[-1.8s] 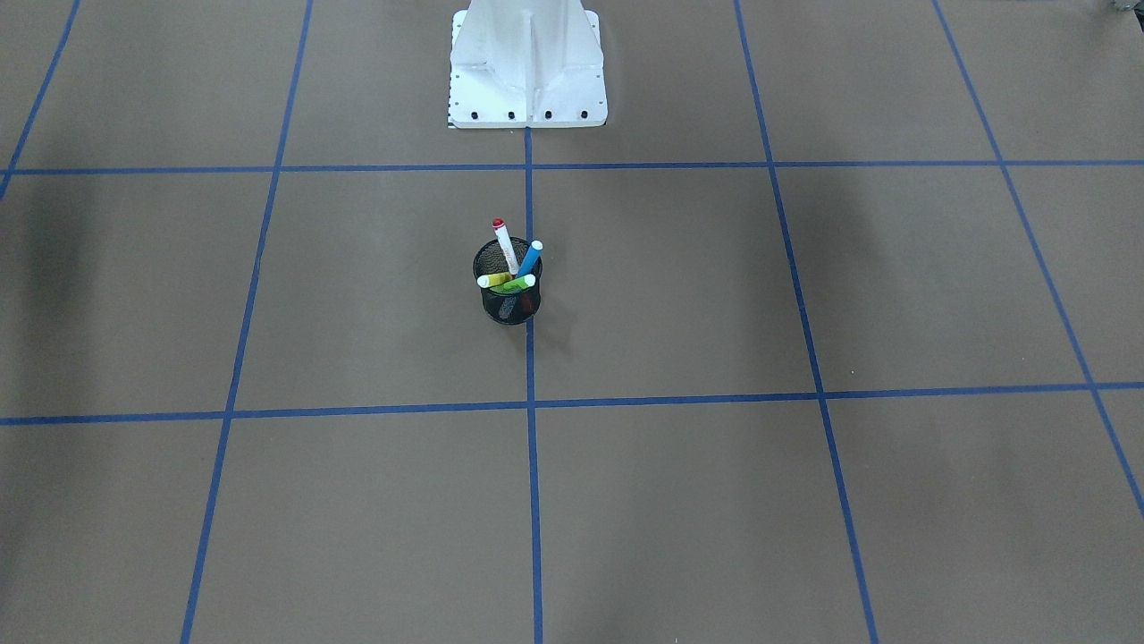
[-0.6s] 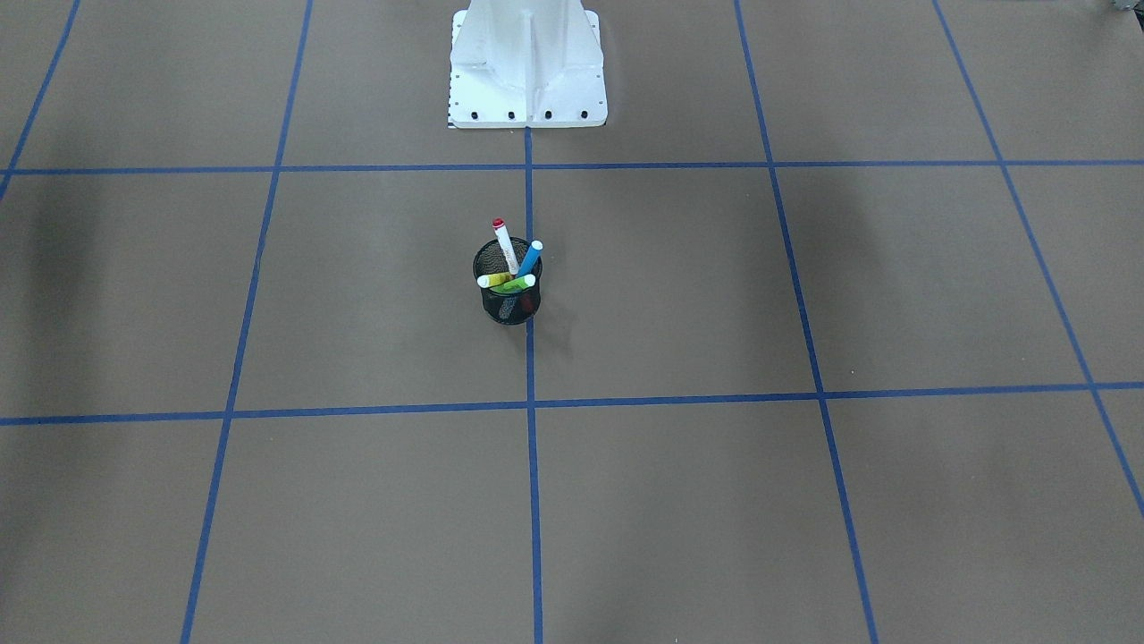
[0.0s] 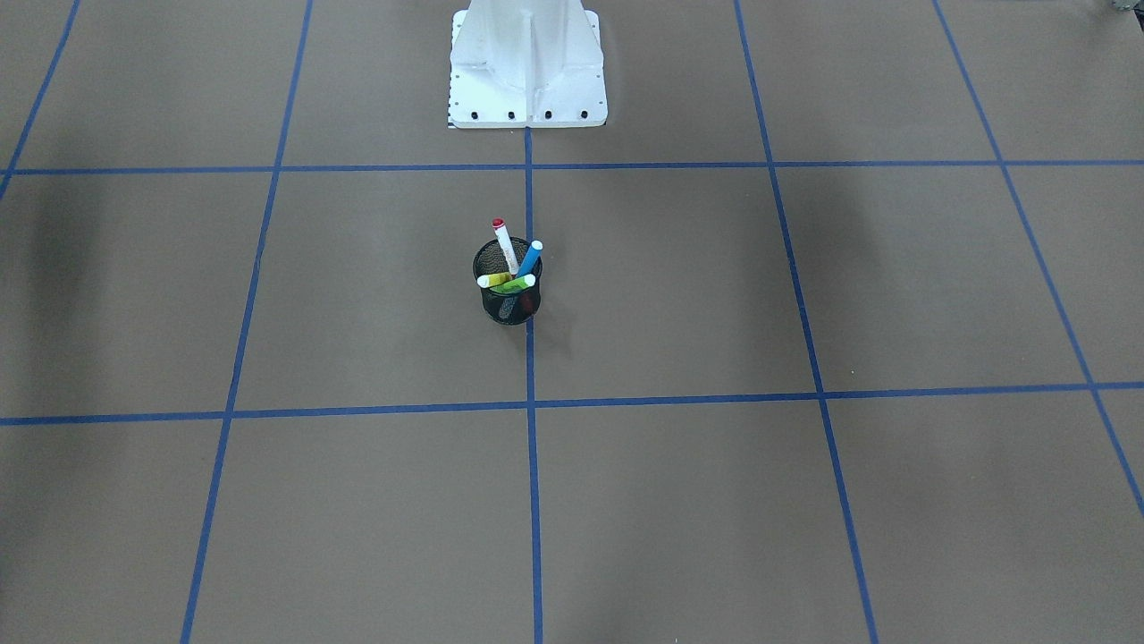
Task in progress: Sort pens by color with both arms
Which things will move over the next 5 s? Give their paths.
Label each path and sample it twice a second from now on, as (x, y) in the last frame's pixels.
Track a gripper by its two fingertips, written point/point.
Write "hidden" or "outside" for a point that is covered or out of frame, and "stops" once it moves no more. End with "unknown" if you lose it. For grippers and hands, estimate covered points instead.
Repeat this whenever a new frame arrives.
robot's left gripper: outside outside outside outside outside outside outside outside outside/(1142, 261) outside/(1137, 261) outside/(1130, 259)
robot's right gripper: outside outside (45, 311)/outside (230, 293)/(157, 295) (402, 264)/(333, 262) (494, 237)/(426, 233) (546, 242)/(488, 238) (559, 245)/(513, 243) (562, 244)/(521, 242) (553, 253)/(519, 252) (549, 256)/(518, 256)

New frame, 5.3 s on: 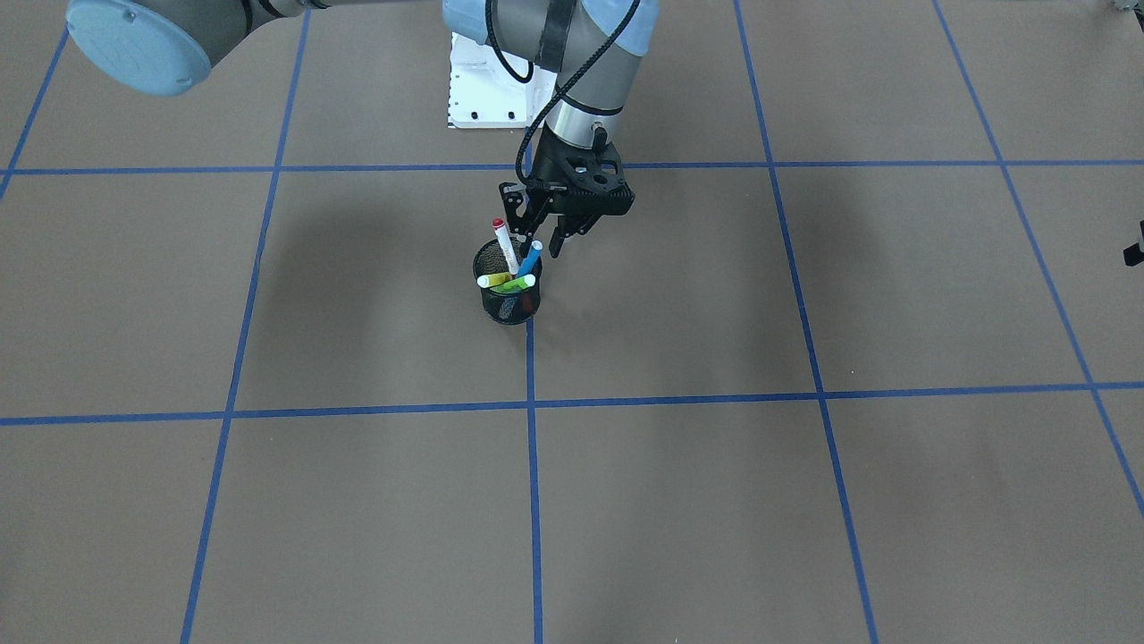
blue highlighter pen: (520, 279) (518, 271) (515, 262) (509, 256) (493, 256) (466, 316) (430, 426) (403, 499) (395, 499) (399, 494) (403, 488)
robot's right gripper: (549, 254)/(521, 254) (544, 255)/(522, 255) (537, 251)/(525, 251) (526, 218)/(513, 218) (520, 190)/(504, 189) (456, 286)/(438, 286) (411, 405)/(394, 406) (400, 466)/(384, 469) (401, 457)/(386, 459) (404, 448)/(388, 450) (428, 435)/(371, 444)

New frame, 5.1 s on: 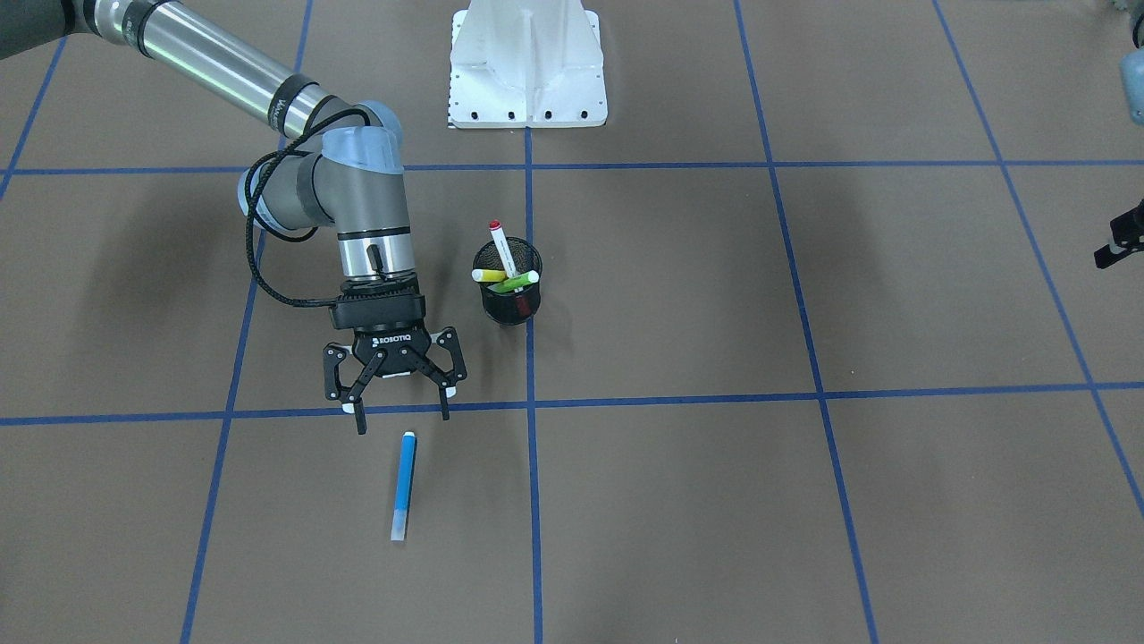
robot's left gripper: outside/(1099, 262) (1040, 271)/(970, 268) (845, 242)/(778, 252) (700, 207)/(632, 226) (591, 217)/(523, 239) (542, 225)/(476, 245) (537, 230)/(478, 246) (530, 231)/(476, 245) (527, 234)/(476, 246) (526, 240)/(482, 252) (513, 245)/(494, 250)
robot's right gripper: (439, 423)/(365, 435) (370, 397)/(292, 412) (231, 385)/(152, 392) (92, 359)/(17, 363) (33, 344)/outside (14, 345)/outside (9, 345)/outside stops

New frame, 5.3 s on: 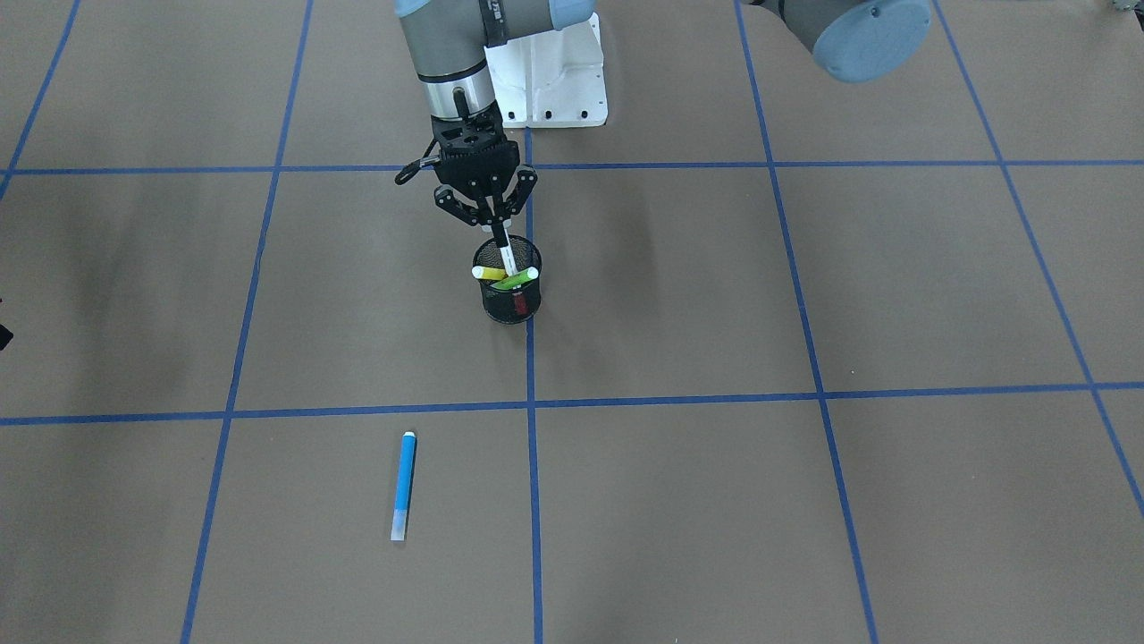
white marker with red cap: (511, 268) (510, 266) (511, 267) (511, 268) (509, 265) (501, 238) (497, 260) (495, 301) (492, 347) (485, 413) (477, 479)
robot's left gripper: (502, 245)/(502, 245) (494, 238)/(493, 238) (520, 228)/(471, 241) (520, 232)/(478, 243) (506, 238)/(495, 240) (501, 221)/(490, 223) (502, 202)/(490, 204) (513, 214)/(500, 216) (493, 321)/(480, 323) (484, 425)/(472, 426) (483, 458)/(471, 460)

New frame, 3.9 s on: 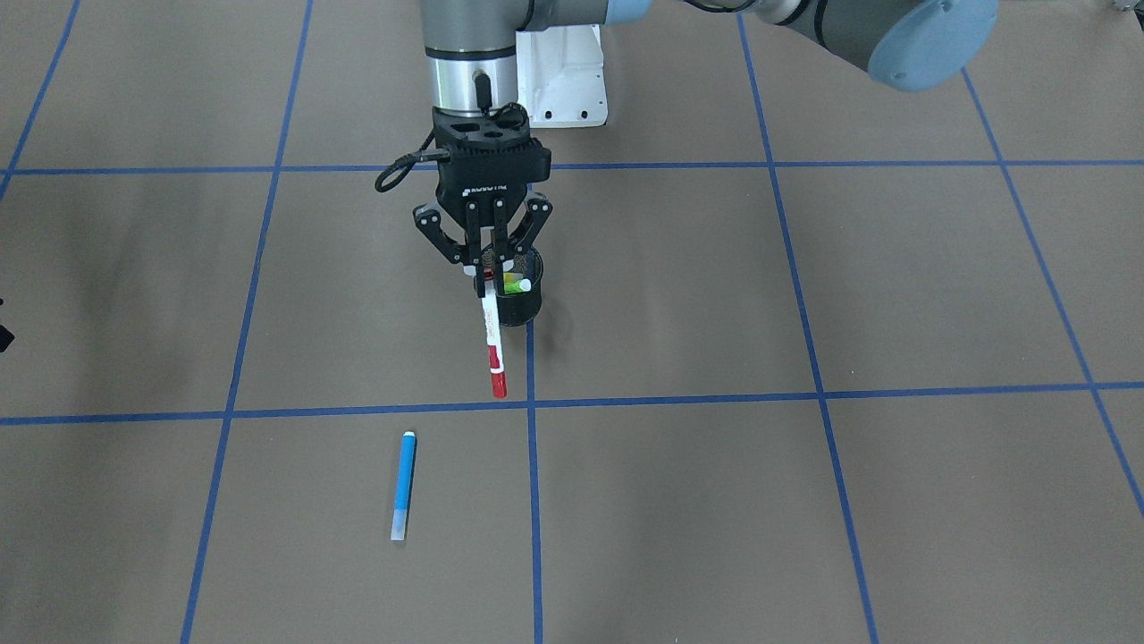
white marker with red cap: (493, 333) (486, 399) (479, 464) (475, 496) stops
robot's left gripper: (499, 290)/(486, 292) (485, 408)/(473, 409) (484, 456)/(471, 458) (489, 456)/(457, 459) (494, 441)/(418, 444) (556, 429)/(477, 431) (742, 392)/(669, 386) (897, 364)/(827, 351) (946, 354)/(875, 341) stops
robot's right gripper: (4, 347)/outside (5, 348)/outside (4, 351)/outside (1, 356)/outside (7, 360)/outside (86, 370)/(12, 368) (287, 336)/(212, 329) (482, 279)/(406, 283) (560, 277)/(493, 293) (550, 287)/(498, 302) (539, 278)/(494, 292)

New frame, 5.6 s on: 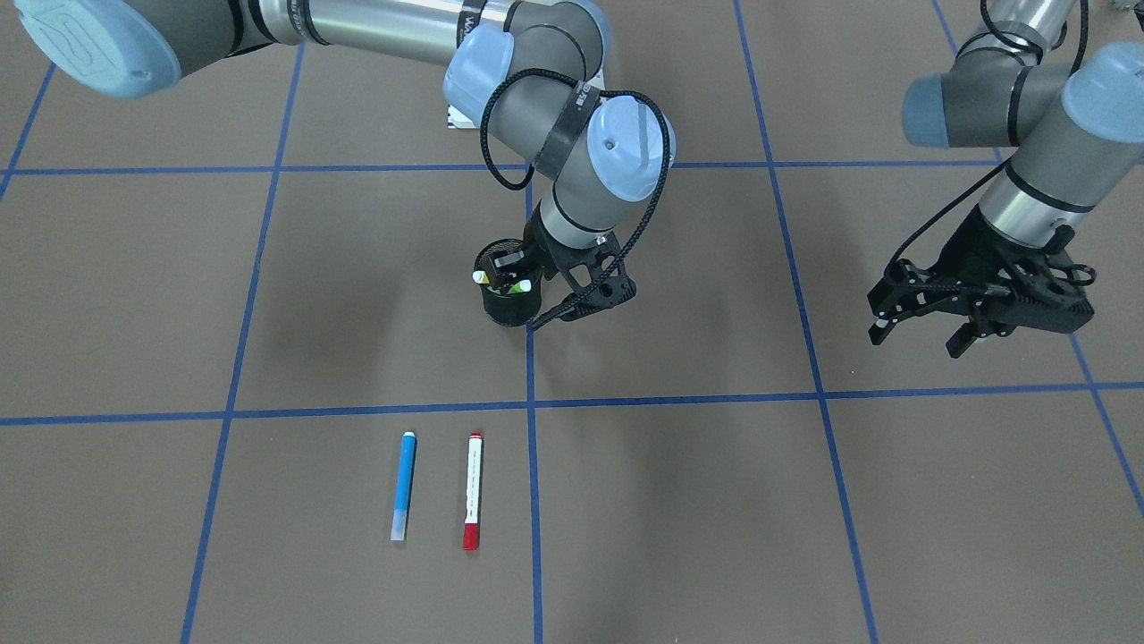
green highlighter pen: (508, 288) (508, 288) (507, 288) (507, 288) (506, 288) (501, 330) (496, 380) (491, 431) (508, 470) (520, 491) (517, 490)
robot's right gripper: (542, 274)/(500, 287) (541, 277)/(503, 291) (539, 279)/(504, 292) (526, 285)/(516, 289) (523, 284)/(512, 288) (531, 257)/(517, 261) (507, 279)/(490, 282) (484, 381)/(466, 382) (521, 453)/(505, 454) stops

